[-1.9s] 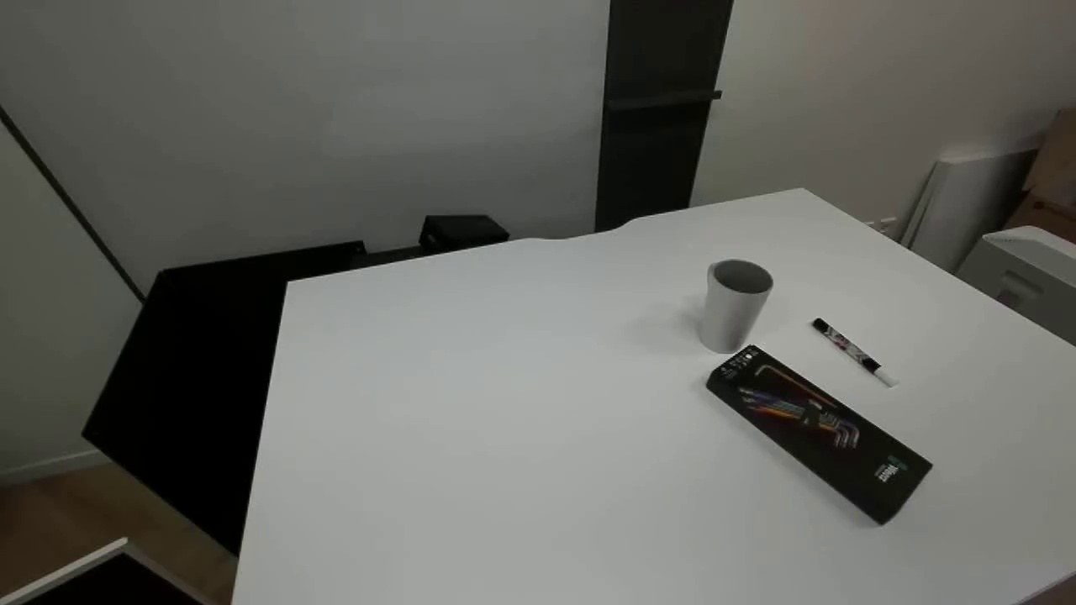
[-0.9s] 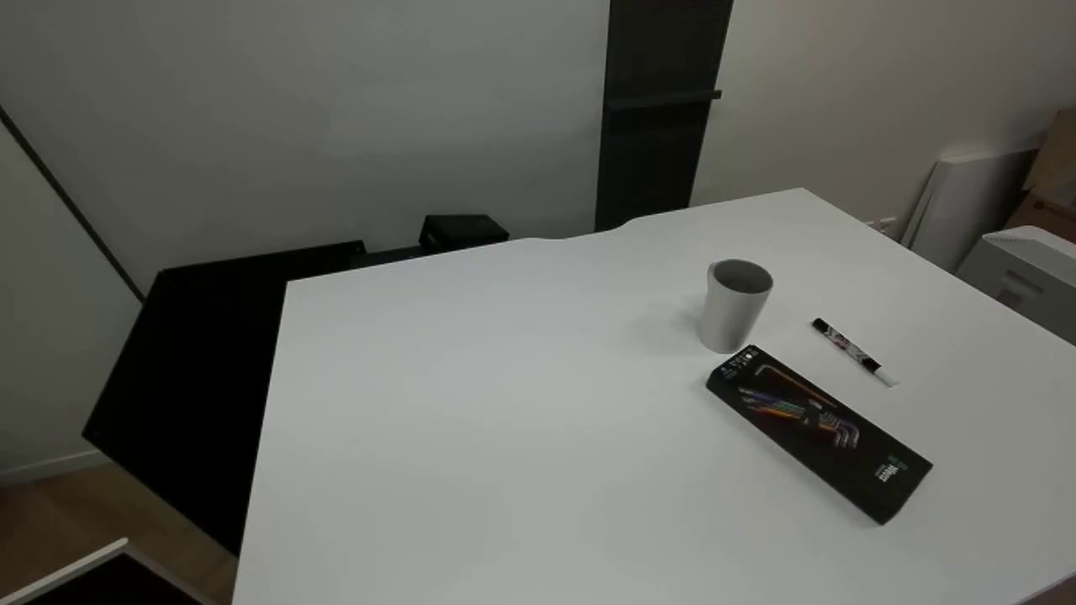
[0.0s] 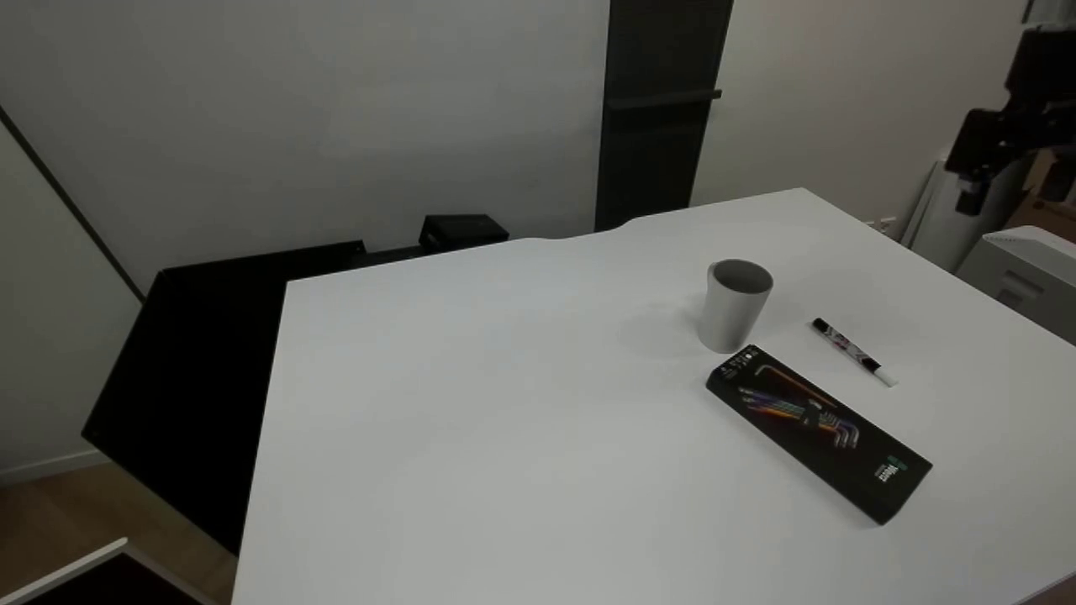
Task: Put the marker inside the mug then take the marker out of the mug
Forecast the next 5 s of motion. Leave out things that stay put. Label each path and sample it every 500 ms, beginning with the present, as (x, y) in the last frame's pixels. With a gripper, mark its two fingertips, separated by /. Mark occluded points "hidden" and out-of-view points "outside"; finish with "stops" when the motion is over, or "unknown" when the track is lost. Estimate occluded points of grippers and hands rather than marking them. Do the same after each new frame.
black and white marker: (852, 351) (852, 351) (852, 351) (852, 351) (852, 351) (852, 351) (852, 351) (852, 351) (852, 351) (869, 329) (896, 292)
gripper: (1045, 198)/(968, 211) (942, 263)/(886, 275) (933, 275)/(878, 287) (917, 330)/(866, 343) (902, 337)/(851, 350) (907, 352)/(861, 361) (915, 346)/(875, 351) (887, 350)/(836, 360) (881, 369)/(839, 379) (891, 361)/(870, 365) (921, 305)/(902, 307)

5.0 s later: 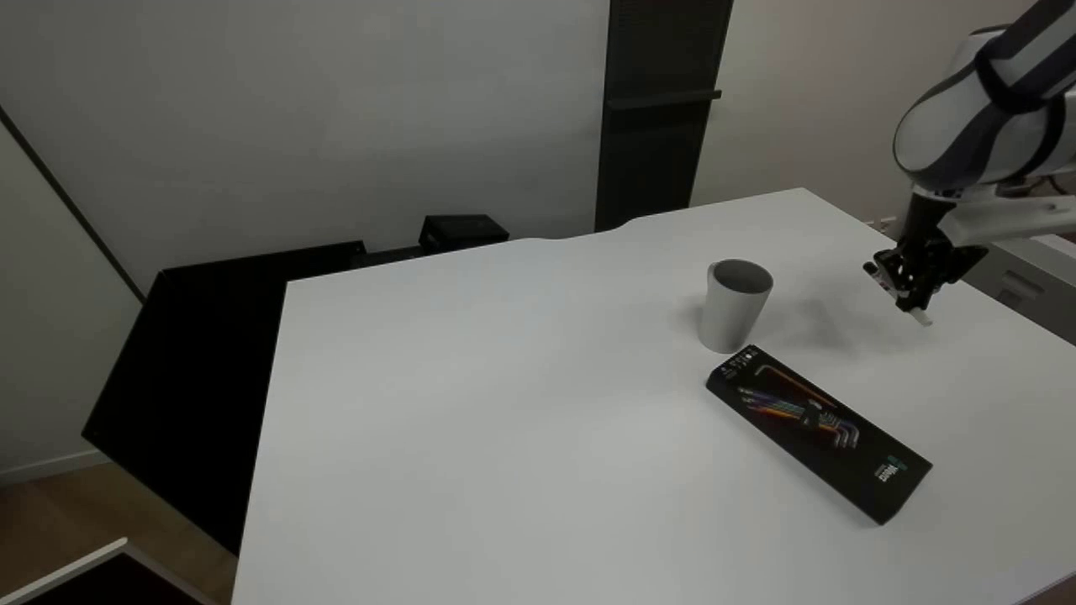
black and white marker: (896, 292) (886, 218) (857, 184) (795, 196) (749, 206) (739, 225) (735, 251) (728, 280) (725, 297) stops
gripper: (921, 305)/(902, 307) (907, 222)/(885, 220) (879, 186)/(857, 178) (807, 200)/(788, 189) (754, 201)/(739, 189) (750, 220)/(736, 209) (744, 245)/(729, 232) (775, 249)/(729, 223) (825, 258)/(755, 238) (852, 266)/(778, 261) (820, 234)/(752, 244)

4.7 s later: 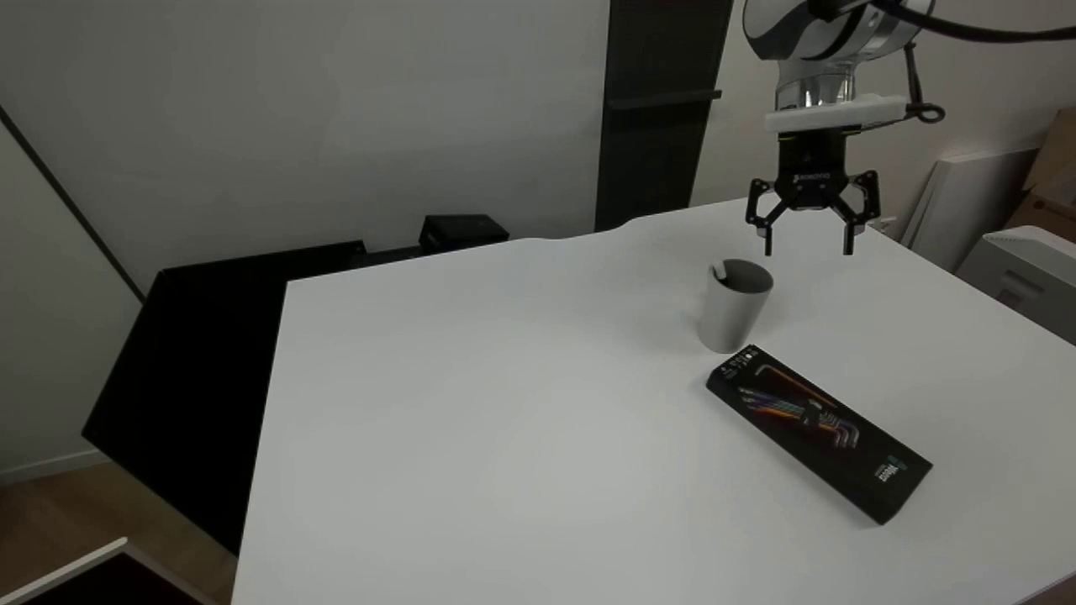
gripper: (844, 256)/(771, 257) (808, 223)/(743, 236) (760, 205)/(704, 223) (739, 223)/(682, 241) (746, 242)/(686, 258) (760, 260)/(696, 270) (767, 260)/(703, 268) (763, 265)/(711, 270) (745, 273)/(722, 275) (747, 268)/(726, 271) (743, 227)/(722, 230)

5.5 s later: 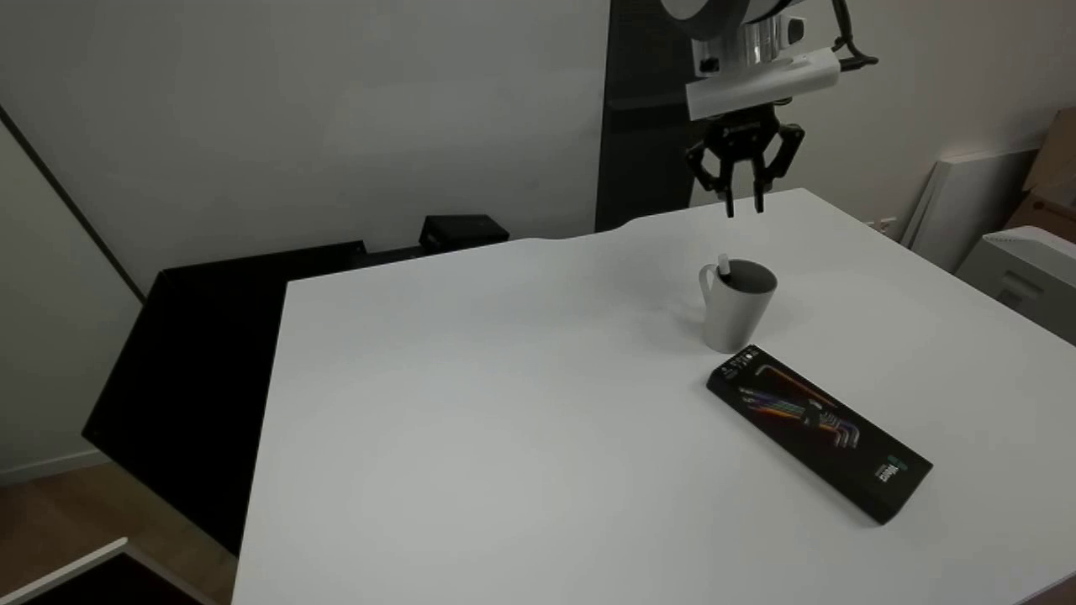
black and white marker: (728, 292) (728, 292) (728, 292) (730, 291) (731, 290) (733, 289) (730, 291) (735, 289) (739, 269) (744, 216) (762, 194)
gripper: (760, 208)/(729, 213) (792, 214)/(731, 223) (781, 238)/(717, 245) (770, 251)/(716, 257) (756, 260)/(730, 262) (758, 258)/(728, 262) (768, 250)/(717, 255) (755, 256)/(732, 259) (751, 252)/(733, 254) (756, 161)/(736, 164) (774, 139)/(754, 141)

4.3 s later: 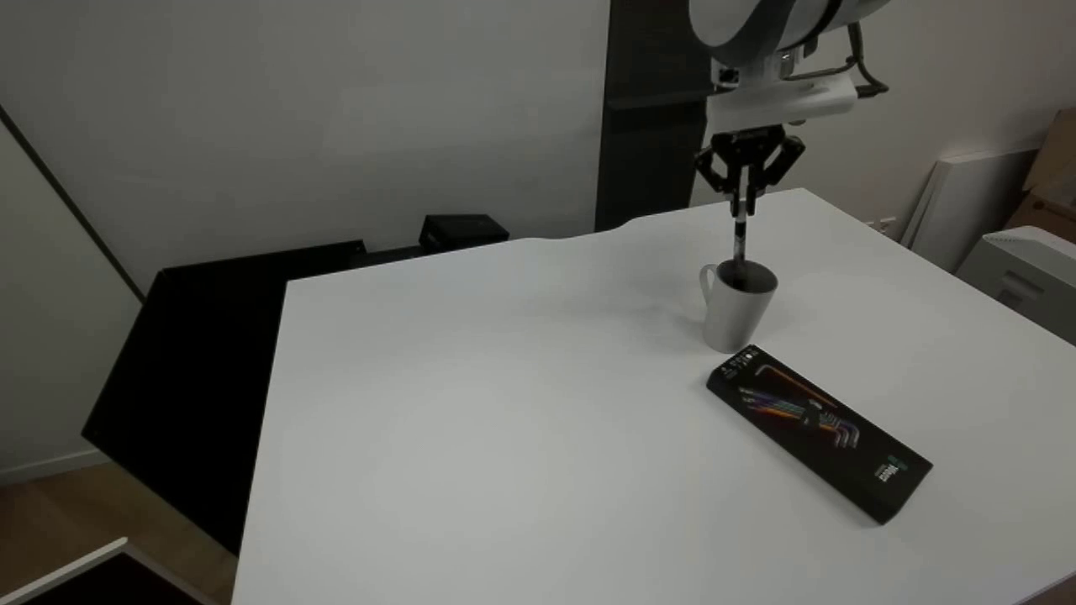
black and white marker: (740, 244) (750, 185) (782, 236) (835, 302) (848, 341) (850, 375) (832, 366) (819, 355) (847, 337) (854, 341) (844, 355)
gripper: (750, 213)/(732, 215) (765, 120)/(744, 123) (793, 187)/(773, 190) (838, 251)/(818, 255) (853, 297)/(834, 302) (841, 328)/(824, 334) (815, 315)/(800, 323) (796, 308)/(782, 317) (834, 289)/(819, 297) (870, 278)/(846, 290) (848, 235)/(804, 256)

